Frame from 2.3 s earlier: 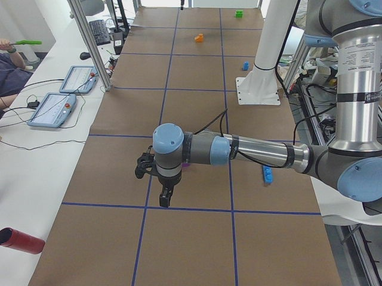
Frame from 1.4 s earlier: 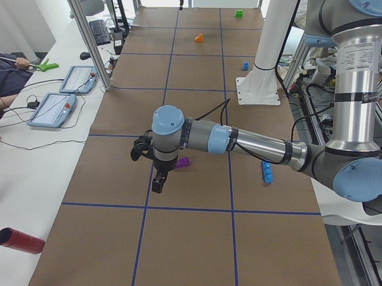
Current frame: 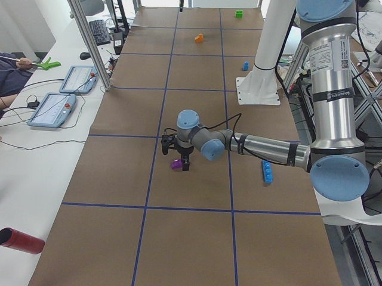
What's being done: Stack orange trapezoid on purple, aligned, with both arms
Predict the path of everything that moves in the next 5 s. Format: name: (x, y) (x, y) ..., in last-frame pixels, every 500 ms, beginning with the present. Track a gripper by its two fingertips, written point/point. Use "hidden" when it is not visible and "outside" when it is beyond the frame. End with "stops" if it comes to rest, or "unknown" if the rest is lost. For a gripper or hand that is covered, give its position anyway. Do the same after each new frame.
purple trapezoid block: (180, 163) (180, 163) (180, 163) (180, 163) (180, 160) (178, 153) (179, 129) (182, 97) (184, 91) (186, 87) (188, 87)
robot's left gripper: (184, 169)/(183, 153) (188, 165)/(187, 150) (185, 165)/(184, 153) (184, 164)/(184, 156) (184, 163)/(184, 156) (181, 152)/(181, 146) (179, 126)/(179, 121) (184, 97)/(185, 93) (185, 89)/(186, 86) (189, 87)/(191, 84) (190, 87)/(191, 84)

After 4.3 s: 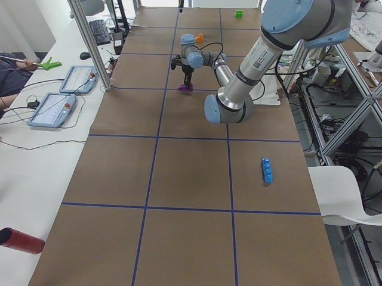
orange trapezoid block: (199, 38) (199, 38) (199, 38) (199, 38) (199, 38) (199, 38) (199, 38) (199, 38) (198, 39) (194, 42) (186, 49)
robot's left gripper: (188, 88)/(189, 85) (190, 86)/(191, 83) (189, 88)/(191, 83) (183, 86)/(186, 77) (173, 105)/(179, 94) (172, 122)/(180, 109) (174, 125)/(182, 112) stops
robot's right gripper: (182, 13)/(180, 9) (182, 13)/(180, 9) (182, 14)/(181, 9) (182, 17)/(181, 13) (185, 26)/(185, 21) (192, 33)/(192, 28) (197, 37)/(196, 32) (200, 40)/(199, 35) (200, 40)/(200, 38) (195, 43)/(195, 41) (185, 48)/(185, 46)

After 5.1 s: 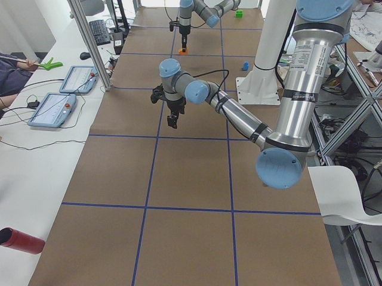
orange trapezoid block: (183, 51) (186, 64) (188, 76) hidden hidden hidden hidden hidden hidden hidden hidden
robot's right gripper: (185, 52)/(185, 50) (185, 75)/(186, 72) (190, 83)/(191, 80) stops

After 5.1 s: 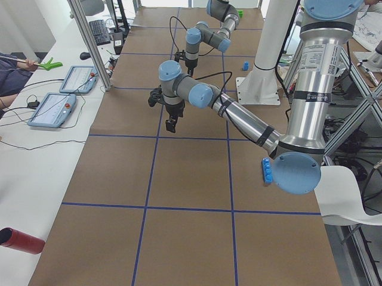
robot's left gripper: (173, 132)/(181, 118) (174, 132)/(181, 117) (174, 132)/(181, 117) (173, 131)/(181, 117) (174, 132)/(181, 118) (173, 148)/(179, 133) (168, 179)/(176, 162) (167, 195)/(174, 176) (166, 198)/(173, 178) (166, 193)/(174, 173) (166, 194)/(174, 174)
robot's right gripper: (191, 83)/(191, 80) (191, 84)/(192, 80) (192, 84)/(192, 81) (192, 86)/(192, 78) (183, 77)/(185, 69) (171, 50)/(172, 43) (171, 27)/(169, 21) (180, 10)/(178, 4) (189, 4)/outside stops

